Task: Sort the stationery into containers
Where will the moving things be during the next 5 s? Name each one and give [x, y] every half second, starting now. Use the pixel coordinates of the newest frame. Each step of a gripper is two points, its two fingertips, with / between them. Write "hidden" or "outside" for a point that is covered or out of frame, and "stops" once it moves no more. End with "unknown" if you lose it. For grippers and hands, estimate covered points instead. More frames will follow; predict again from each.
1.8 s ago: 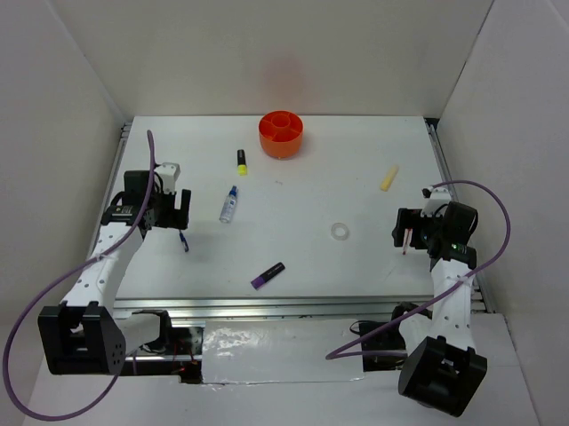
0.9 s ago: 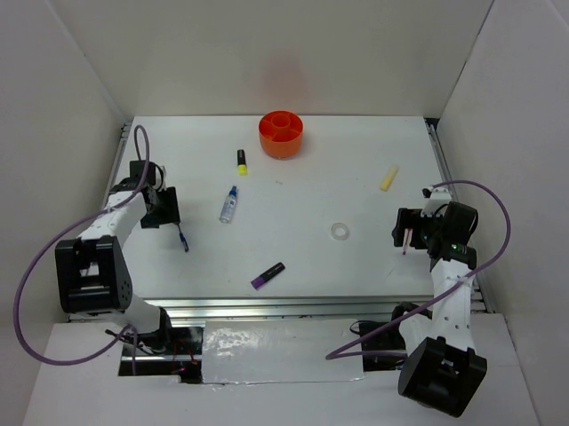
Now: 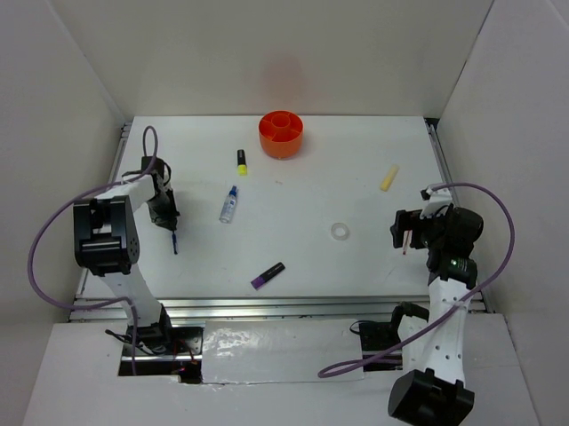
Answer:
blue pen: [173, 235] [193, 206] [206, 205] [213, 216] [216, 217] [218, 218] [230, 200] [263, 143] [283, 106] [283, 110] [285, 111]
robot's left gripper: [173, 228]/[175, 228] [195, 208]/[197, 207] [210, 203]/[212, 202] [215, 210]/[216, 209] [218, 213]/[219, 212] [219, 214]/[220, 213] [205, 212]/[220, 201] [175, 180]/[193, 171] [174, 177]/[193, 171] [179, 186]/[197, 180] [180, 188]/[198, 181]
robot's right gripper: [392, 227]/[422, 222] [367, 216]/[390, 189] [270, 247]/[266, 214] [231, 240]/[222, 217] [216, 247]/[208, 235] [209, 244]/[205, 239] [214, 230]/[214, 230] [255, 98]/[256, 97] [281, 83]/[282, 82] stops

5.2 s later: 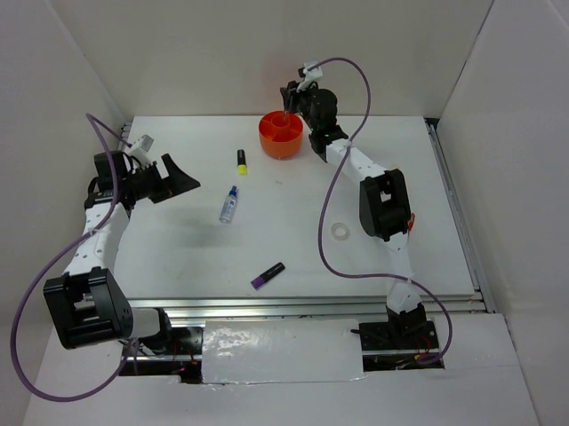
red pen: [408, 233] hidden [408, 233] [408, 233] [408, 233] [409, 233] [400, 214] [355, 135] [293, 95] [281, 104] [283, 107]
robot's left gripper: [181, 190]/[198, 183] [178, 189]/[197, 183] [184, 194]/[207, 195] [189, 194]/[213, 197] [187, 199]/[211, 201] [186, 200]/[211, 201] [185, 201]/[210, 202] [187, 188]/[212, 190] [195, 185]/[220, 188] stops
robot's right gripper: [281, 88]/[287, 86] [290, 101]/[301, 99] [418, 132]/[428, 132] [417, 218]/[426, 221] [408, 221]/[418, 223] [410, 220]/[419, 222] [400, 210]/[402, 210] [353, 95]/[355, 94] [292, 83]/[294, 82] [284, 82]/[286, 81] [283, 89]/[285, 89]

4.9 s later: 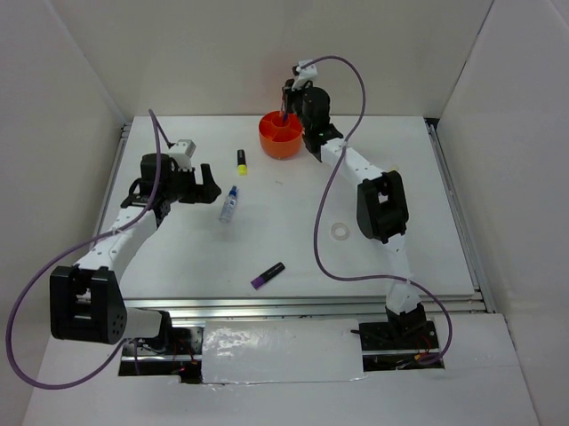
clear bottle with blue cap: [229, 205] [229, 205] [229, 205] [230, 204] [244, 194] [266, 179] [264, 180] [276, 163] [302, 129] [314, 106] [306, 105]
robot's left gripper: [195, 188]/[220, 190] [190, 189]/[216, 190] [206, 206]/[228, 207] [222, 213]/[237, 215] [236, 212]/[245, 213] [260, 189]/[267, 193] [259, 189]/[267, 192] [251, 186]/[271, 193] [231, 180]/[255, 184] [223, 179]/[247, 183] [219, 181]/[243, 183]
robot's right gripper: [283, 88]/[285, 87] [277, 102]/[290, 99] [297, 106]/[312, 102] [315, 150]/[335, 145] [296, 168]/[312, 166] [268, 152]/[282, 152] [262, 154]/[273, 153] [268, 153]/[271, 153] [307, 109]/[311, 109] [321, 84]/[325, 84] [314, 86]/[319, 87]

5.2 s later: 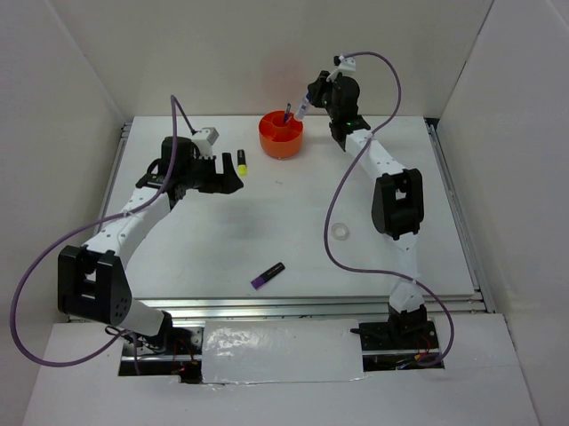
clear bottle with blue cap: [303, 106] [299, 116] [298, 121] stops
pale yellow highlighter: hidden hidden hidden [389, 178] [389, 178] [389, 178] [383, 176] [369, 174] [295, 188] [279, 208] [284, 205]
robot's left gripper: [219, 181]/[242, 183] [217, 184]/[240, 186] [217, 185]/[240, 186] [204, 181]/[230, 183] [197, 186]/[224, 188] [196, 193]/[223, 194] [198, 192]/[225, 193] [212, 184]/[234, 197] [267, 219]/[264, 242] [285, 241]/[276, 260] [286, 224]/[279, 245]
robot's right gripper: [309, 86]/[313, 86] [302, 96]/[306, 96] [292, 96]/[309, 95] [370, 101]/[387, 104] [390, 168]/[411, 175] [382, 180]/[400, 186] [383, 178]/[393, 181] [366, 166]/[371, 168] [289, 190]/[293, 191] [276, 208]/[281, 209] [280, 206]/[286, 207]

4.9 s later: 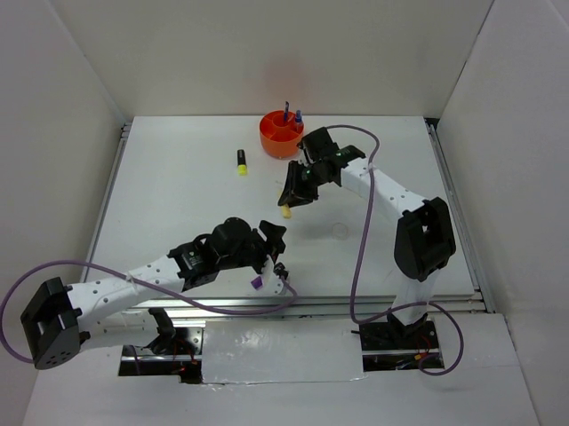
pale yellow highlighter: [284, 204] [283, 209] [281, 215] [281, 217] [273, 165] [256, 89] [268, 95] [269, 100] [259, 93] [267, 105] [271, 119]
robot's left gripper: [286, 228]/[279, 248] [285, 217]/[281, 236] [286, 220]/[282, 234] [286, 223]/[285, 229] [275, 142]/[280, 149] [247, 80]/[252, 82] [263, 90]/[267, 91] [262, 91]/[267, 92] [252, 86]/[257, 87] [264, 101]/[269, 103] [256, 102]/[277, 109]
robot's right gripper: [280, 204]/[286, 206] [278, 209]/[284, 211] [274, 216]/[280, 218] [272, 207]/[286, 213] [364, 128]/[377, 137] [374, 144]/[387, 151] [377, 151]/[390, 158] [377, 153]/[389, 160] [375, 158]/[387, 164] stops

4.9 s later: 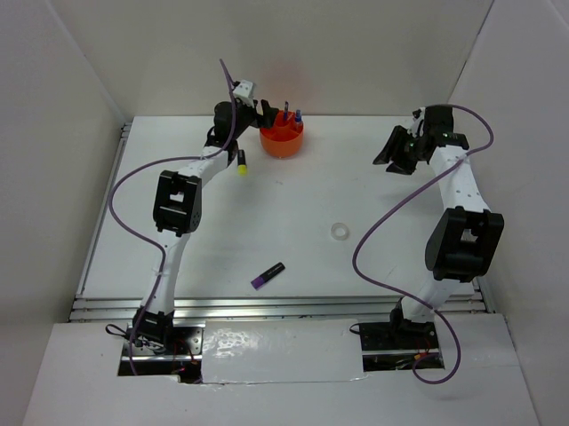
black highlighter with yellow cap: [242, 162] [242, 162] [242, 162] [242, 162] [242, 162] [244, 182] [269, 206] [279, 209] [277, 209] stops
robot's left gripper: [257, 102]/[277, 109] [215, 93]/[237, 98] [238, 156]/[253, 156] [233, 156]/[249, 154] [236, 158]/[244, 156] [241, 179]/[248, 177] [269, 206]/[276, 203] [280, 208]/[286, 206] stops
robot's right gripper: [374, 162]/[386, 169] [370, 164]/[381, 168] [361, 166]/[374, 167] [364, 167]/[377, 167] [353, 171]/[372, 168] [332, 201]/[343, 178] [289, 223]/[285, 205] [275, 243]/[268, 229] [274, 236]/[267, 221] [270, 227]/[264, 212] [271, 227]/[264, 209]

